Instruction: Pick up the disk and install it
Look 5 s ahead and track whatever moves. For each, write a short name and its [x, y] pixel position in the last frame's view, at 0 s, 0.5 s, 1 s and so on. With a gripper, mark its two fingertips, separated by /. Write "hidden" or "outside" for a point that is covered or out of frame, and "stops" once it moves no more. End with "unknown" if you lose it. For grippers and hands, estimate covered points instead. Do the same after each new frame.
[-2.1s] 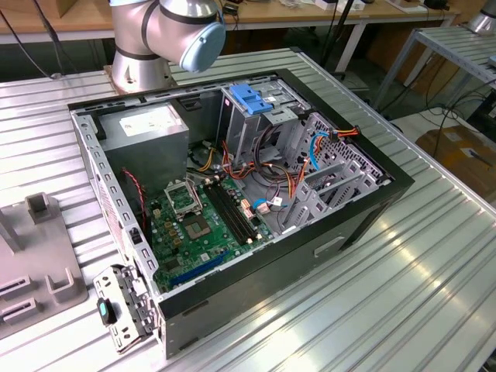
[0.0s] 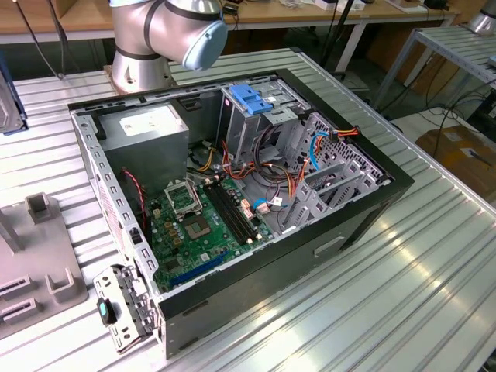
hard disk in blue caddy: [0, 73] [0, 71] [3, 69] [16, 67] [29, 66] [42, 64] [57, 63] [73, 60] [91, 59] [106, 57] [119, 56]
gripper: outside outside outside outside [2, 27]/[6, 39] [25, 26]/[30, 38] [44, 25]/[49, 36] [64, 24]/[70, 35] [82, 23]/[88, 34] [99, 22]/[106, 32] [112, 21]/[120, 31]

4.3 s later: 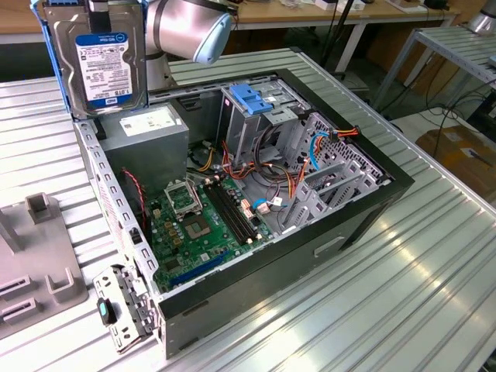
hard disk in blue caddy: [100, 57] [114, 56] [126, 55] [141, 54] [157, 53] [173, 52] [188, 52] [201, 50] [213, 49] [223, 48] [231, 47]
gripper: [94, 22]/[100, 33] [107, 21]/[114, 32] [123, 21]/[130, 31] [137, 20]/[145, 30] [151, 19]/[158, 29] [170, 18]/[178, 28] [185, 18]/[193, 27] [200, 17]/[209, 26] [211, 16]/[220, 25] [223, 16]/[232, 24] [231, 15]/[240, 24]

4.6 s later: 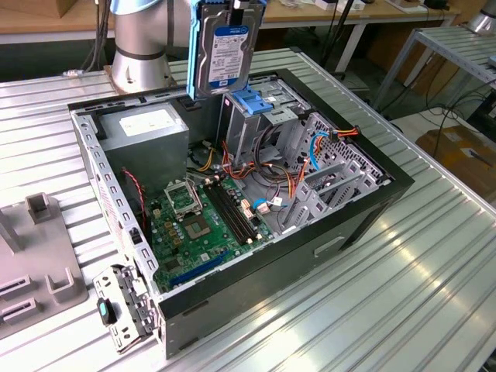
hard disk in blue caddy: [225, 47] [233, 46] [234, 46] [235, 46] [244, 46] [253, 45] [263, 44] [272, 43] [273, 43] [274, 45] [278, 47]
gripper: [224, 16]/[233, 24] [232, 15]/[241, 24] [234, 15]/[243, 23] [234, 15]/[243, 23] [239, 15]/[248, 23] [255, 14]/[264, 22] [270, 13]/[279, 21] [275, 13]/[284, 20] [275, 13]/[285, 21] [277, 14]/[287, 22] [281, 17]/[290, 25]

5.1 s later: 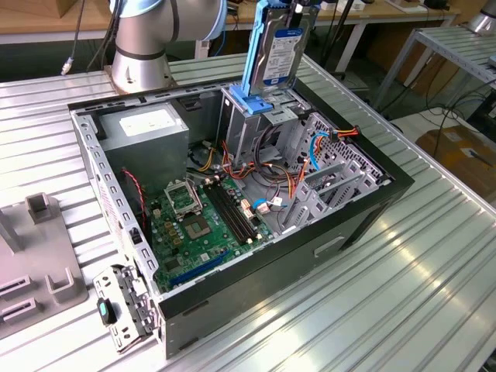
hard disk in blue caddy: [279, 48] [283, 51] [287, 54] [293, 59] [298, 63] [304, 68] [309, 72] [312, 74] [312, 74] [313, 71] [316, 66]
gripper: [282, 18]/[291, 25] [286, 21]/[296, 29] [291, 24]/[301, 32] [297, 27]/[307, 35] [303, 32]/[313, 40] [310, 37]/[321, 46] [317, 42]/[328, 51] [318, 43]/[329, 52] [318, 43]/[329, 52] [319, 39]/[331, 48] [322, 32]/[333, 41]

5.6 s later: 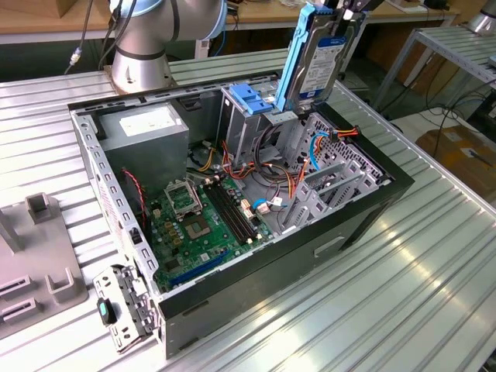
hard disk in blue caddy: [319, 59] [320, 56] [320, 53] [321, 51] [322, 50] [324, 49] [330, 53] [336, 60] [342, 65] [347, 70] [353, 76]
gripper: [325, 25]/[336, 34] [327, 19]/[339, 28] [327, 19]/[339, 27] [327, 18]/[339, 27] [329, 14]/[341, 22] [330, 13]/[342, 22] [335, 17]/[348, 26] [344, 23]/[357, 32] [352, 28]/[366, 38] [360, 34]/[374, 44] [368, 39]/[382, 50]

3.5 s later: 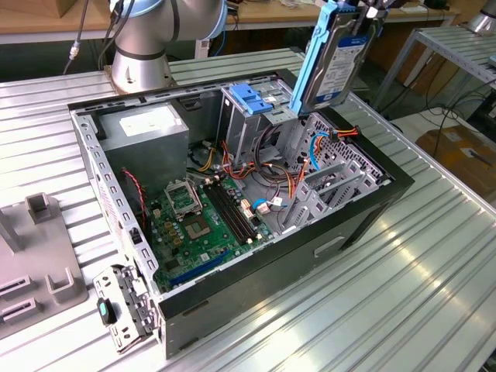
hard disk in blue caddy: [336, 60] [342, 65] [347, 70] [353, 76] [358, 81] [364, 90] [366, 100] [366, 108] [365, 112] [363, 114] [361, 117]
gripper: [344, 23]/[357, 32] [352, 28]/[366, 38] [360, 34]/[374, 44] [368, 39]/[382, 50] [374, 44]/[389, 54] [380, 48]/[395, 59] [383, 61]/[398, 73] [382, 72]/[397, 83] [382, 73]/[397, 84] [378, 79]/[393, 90] [374, 86]/[388, 97]

